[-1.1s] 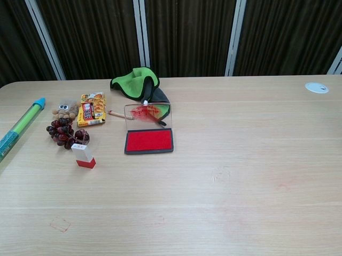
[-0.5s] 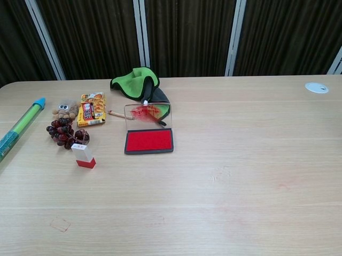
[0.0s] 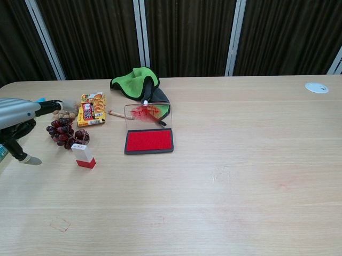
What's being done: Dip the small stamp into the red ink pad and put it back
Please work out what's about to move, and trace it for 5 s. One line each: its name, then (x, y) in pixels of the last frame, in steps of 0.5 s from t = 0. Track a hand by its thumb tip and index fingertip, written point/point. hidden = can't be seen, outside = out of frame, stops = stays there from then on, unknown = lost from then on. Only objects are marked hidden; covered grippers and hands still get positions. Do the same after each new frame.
small white and red stamp: (84, 156) (84, 156) (84, 156) (84, 156) (83, 157) (87, 145) (106, 121) (128, 119) (138, 130) (143, 134) (142, 132)
five-fingered robot hand: (40, 162)/(75, 109) (59, 149)/(75, 132) (71, 151)/(81, 142) (77, 153)/(85, 144) (80, 154)/(86, 146) (86, 141)/(91, 134) (106, 117)/(109, 110) (130, 115)/(132, 108) (140, 126)/(143, 119) (146, 131)/(149, 123) (145, 129)/(148, 121)

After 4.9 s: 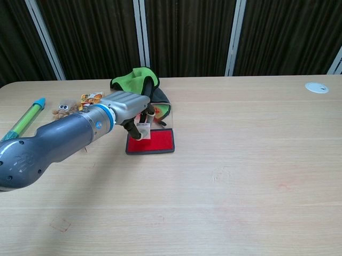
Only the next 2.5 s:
small white and red stamp: (143, 135) (138, 119) (108, 137) (102, 148) stops
five-fingered robot hand: (146, 133)/(149, 124) (139, 116)/(143, 108) (109, 135)/(113, 127) (102, 148)/(107, 140) (98, 145)/(111, 123) (93, 134)/(111, 96)

